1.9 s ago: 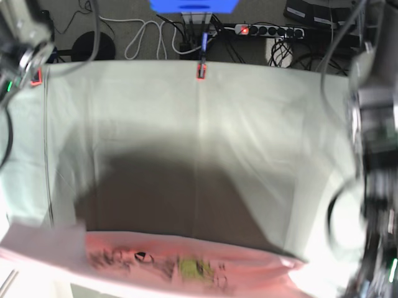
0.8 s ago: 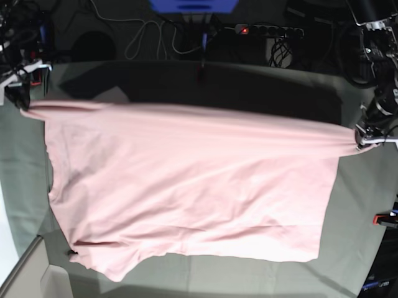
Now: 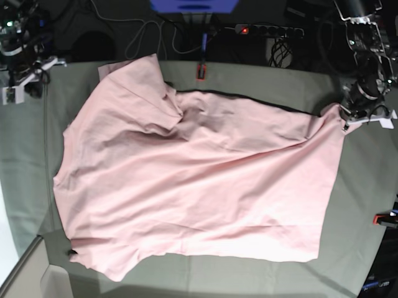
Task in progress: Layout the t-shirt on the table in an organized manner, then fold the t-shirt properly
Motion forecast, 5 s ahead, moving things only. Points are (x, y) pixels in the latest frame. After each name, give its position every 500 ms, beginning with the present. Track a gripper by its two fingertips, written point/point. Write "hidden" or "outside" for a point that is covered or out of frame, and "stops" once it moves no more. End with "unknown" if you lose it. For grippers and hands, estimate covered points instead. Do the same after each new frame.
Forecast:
robot's left gripper: (347, 118)/(347, 119) (353, 109)/(343, 127) (354, 110)/(343, 128) (353, 109)/(343, 127) (339, 109)/(326, 125) (340, 106)/(326, 121) (355, 89)/(343, 106) (355, 94)/(345, 112) stops
robot's right gripper: (38, 94)/(38, 94) (95, 68)/(76, 70) (114, 73)/(94, 76) (91, 94)/(90, 94) (52, 113)/(51, 113) (39, 122)/(26, 121) (61, 74)/(47, 71) (89, 65)/(74, 65) (99, 67)/(82, 67) (97, 74)/(78, 75) (114, 66)/(95, 66)

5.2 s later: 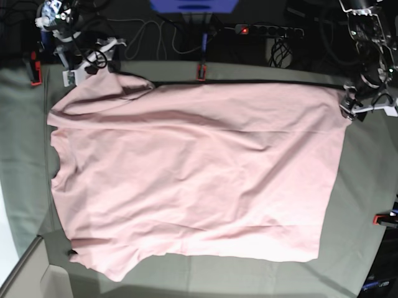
pink t-shirt: (190, 169) (190, 169) (190, 168) (191, 166) (191, 162) (189, 170) (187, 178) (186, 180) (185, 184) (185, 188) (185, 188)
robot's left gripper: (355, 95)/(345, 113) (347, 102)/(347, 103) (351, 103)/(350, 104) (356, 105)/(355, 106) (365, 101)/(365, 102) (367, 125)/(366, 126) (351, 136)/(350, 137) (348, 152)/(348, 153) (348, 171)/(347, 172) (348, 182)/(347, 183) (349, 162)/(340, 184)
robot's right gripper: (116, 68)/(97, 69) (108, 76)/(107, 76) (75, 80)/(74, 80) (56, 62)/(55, 62) (50, 63)/(50, 63) (66, 103)/(65, 103) (64, 123)/(63, 123) (64, 141)/(63, 141) (62, 157)/(61, 157) (61, 168)/(61, 168) (65, 168)/(56, 167)

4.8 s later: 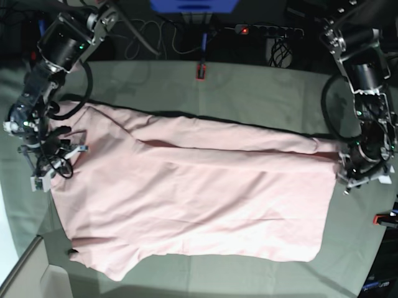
pink t-shirt: (185, 188) (185, 188) (185, 188) (185, 188) (185, 188) (185, 188) (185, 188) (184, 187) (183, 184) (182, 180) (183, 169)
robot's left gripper: (347, 167)/(341, 180) (357, 142)/(344, 167) (349, 131)/(336, 155) (340, 143)/(339, 146) (344, 154)/(344, 155) (344, 154)/(344, 155) (344, 154)/(344, 155) (343, 148)/(343, 149) (356, 159)/(356, 160) (354, 172)/(354, 172) (355, 116)/(354, 117)
robot's right gripper: (67, 167)/(66, 167) (56, 165)/(40, 165) (53, 148)/(38, 146) (46, 137)/(31, 134) (48, 120)/(31, 117) (57, 112)/(36, 109) (62, 106)/(42, 102) (69, 107)/(60, 106) (31, 125)/(29, 125) (22, 134)/(20, 134) (38, 90)/(36, 90)

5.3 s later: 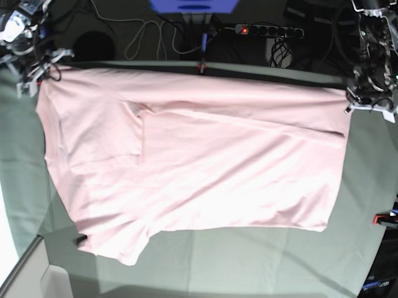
robot's left gripper: (353, 99)/(352, 100) (351, 95)/(350, 96) (368, 93)/(353, 110) (392, 107)/(379, 129) (393, 129)/(382, 152) (397, 125)/(383, 155) (396, 115)/(381, 144) outside/(384, 159) (371, 168)/(345, 187) (348, 190)/(315, 196) (336, 190)/(310, 191)
robot's right gripper: (47, 72)/(46, 72) (52, 65)/(46, 65) (30, 76)/(21, 74) (24, 107)/(10, 103) (45, 177)/(30, 176) (73, 197)/(57, 196) (75, 192)/(59, 189) (73, 185)/(57, 181) (65, 179)/(64, 179) stops

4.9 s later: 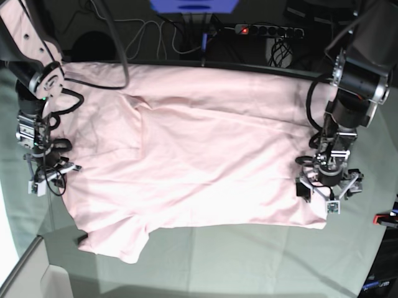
pink t-shirt: (185, 151) (185, 151) (185, 151) (185, 151) (185, 151) (185, 151) (185, 150) (185, 148) (186, 144) (187, 140) (187, 140)
robot's left gripper: (341, 191)/(309, 193) (334, 181)/(313, 184) (333, 188)/(314, 197) (348, 178)/(328, 187) (326, 187)/(306, 194) (317, 189)/(316, 189) (320, 189)/(319, 189) (340, 177)/(339, 178) (342, 174)/(342, 175) (346, 175)/(345, 175) (373, 165)/(361, 175)
robot's right gripper: (65, 179)/(64, 179) (65, 179)/(64, 179) (65, 179)/(64, 179) (65, 177)/(64, 177) (65, 178)/(64, 177) (65, 178)/(64, 177) (72, 176)/(71, 175) (67, 174)/(65, 174) (51, 163)/(50, 163) (51, 146)/(49, 146) (53, 138)/(41, 137)

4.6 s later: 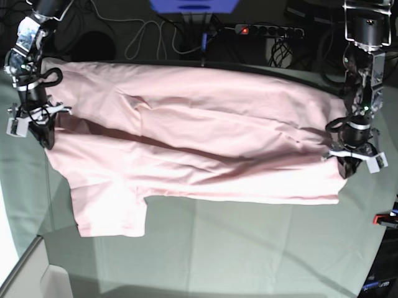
robot's left gripper: (348, 174)/(343, 176) (375, 178)/(363, 187) (351, 189)/(339, 198) (335, 197)/(321, 204) (332, 193)/(318, 200) (326, 212)/(326, 212) (354, 191)/(345, 196) (348, 159)/(334, 169) (338, 164)/(323, 173) (328, 166)/(327, 167) (342, 151)/(342, 152)
robot's right gripper: (51, 145)/(50, 145) (51, 141)/(39, 141) (51, 142)/(39, 142) (51, 142)/(39, 141) (51, 138)/(39, 137) (47, 134)/(35, 134) (40, 148)/(28, 148) (44, 146)/(31, 146) (45, 144)/(32, 143) stops

